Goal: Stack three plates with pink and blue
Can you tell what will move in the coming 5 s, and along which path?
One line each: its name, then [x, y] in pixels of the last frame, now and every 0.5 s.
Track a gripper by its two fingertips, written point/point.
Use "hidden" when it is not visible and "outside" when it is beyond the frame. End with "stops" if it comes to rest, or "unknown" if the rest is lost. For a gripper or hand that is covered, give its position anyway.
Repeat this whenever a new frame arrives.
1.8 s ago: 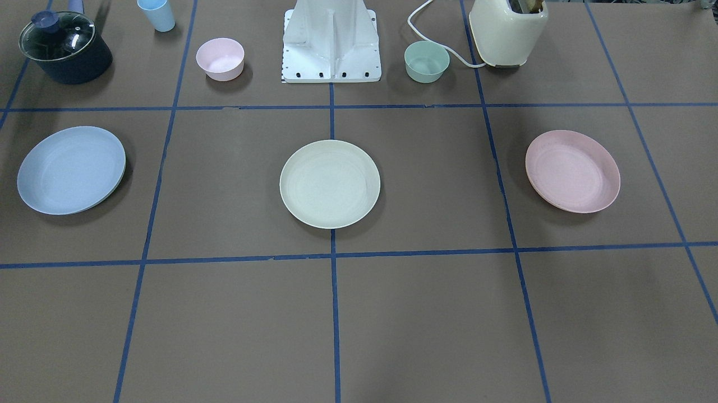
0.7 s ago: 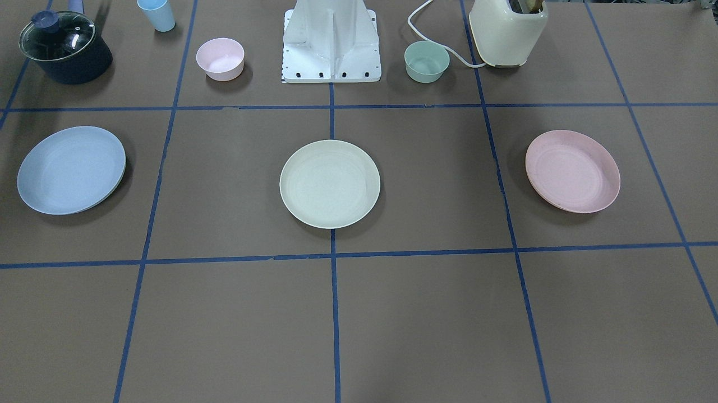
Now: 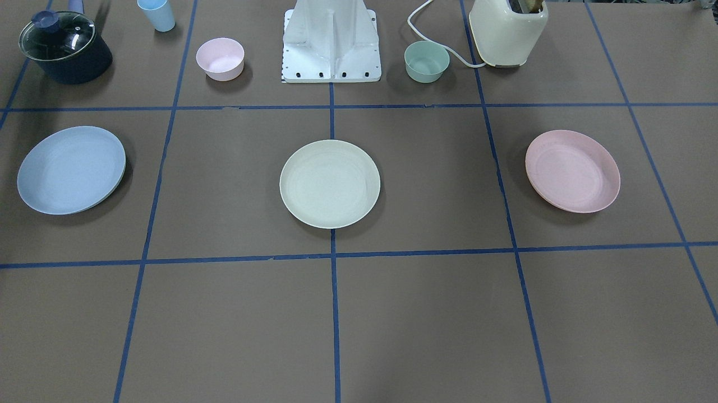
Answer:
pink plate: [572, 171] [572, 171] [571, 171] [568, 170] [566, 169] [550, 166] [518, 158] [486, 151] [411, 154] [345, 165] [327, 175]
robot's left gripper: outside outside/[693, 173] [674, 190]/[635, 173] [645, 184]/[611, 173] [620, 185]/[600, 179] [604, 180]/[602, 180] [594, 169]/[593, 168] [559, 162]/[558, 161] [464, 166]/[462, 165] [386, 168]/[385, 168] [377, 175]/[375, 174]

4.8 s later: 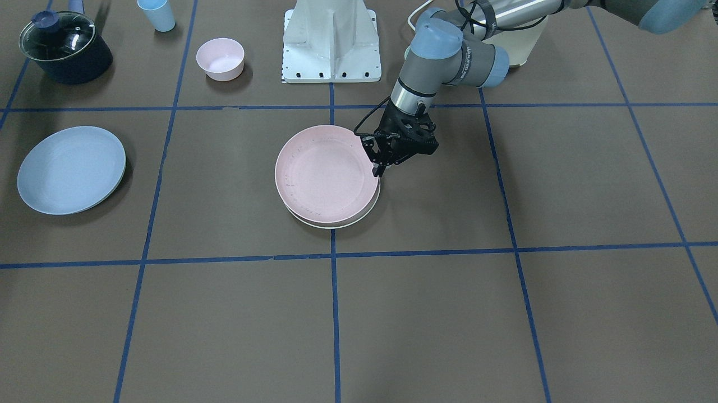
blue plate: [71, 170] [71, 170] [71, 170] [71, 170] [71, 170] [74, 169] [77, 167] [94, 167] [169, 174] [245, 181] [299, 185]
robot's left gripper: [377, 174]/[376, 174] [383, 174]/[370, 172] [428, 159]/[388, 146] [510, 158]/[466, 140] [536, 157]/[490, 138] [540, 151]/[493, 132] stops
robot's right gripper: outside outside outside outside [19, 161]/outside [45, 164]/[12, 167] [41, 168]/[20, 170] [42, 173]/[39, 173] [84, 177]/[82, 177] [178, 191]/[176, 192] [265, 181]/[263, 182]

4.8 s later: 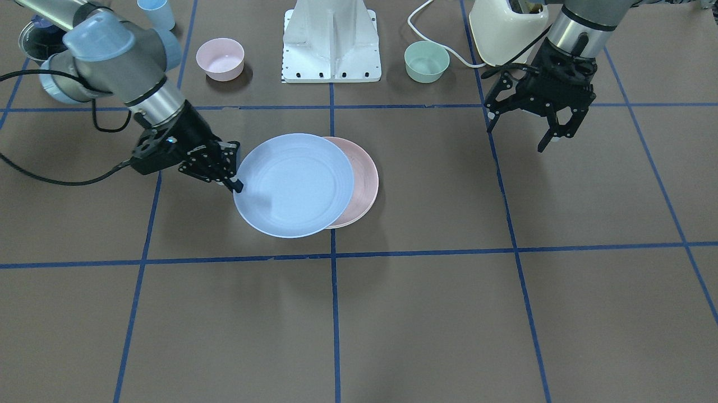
blue plate: [294, 186] [309, 182] [325, 179] stops
robot's left gripper: [538, 149]/[491, 131] [538, 149]/[491, 131] [538, 149]/[491, 131] [538, 149]/[491, 131] [538, 149]/[491, 131] [541, 150]/[495, 132] [608, 159]/[557, 139] outside/[679, 152] outside outside outside
robot's right gripper: [241, 187]/[239, 187] [288, 172]/[286, 173] [284, 172]/[282, 172] [281, 173]/[279, 173] [293, 171]/[268, 172] [273, 174]/[229, 175] [147, 196]/[95, 205] outside outside outside outside

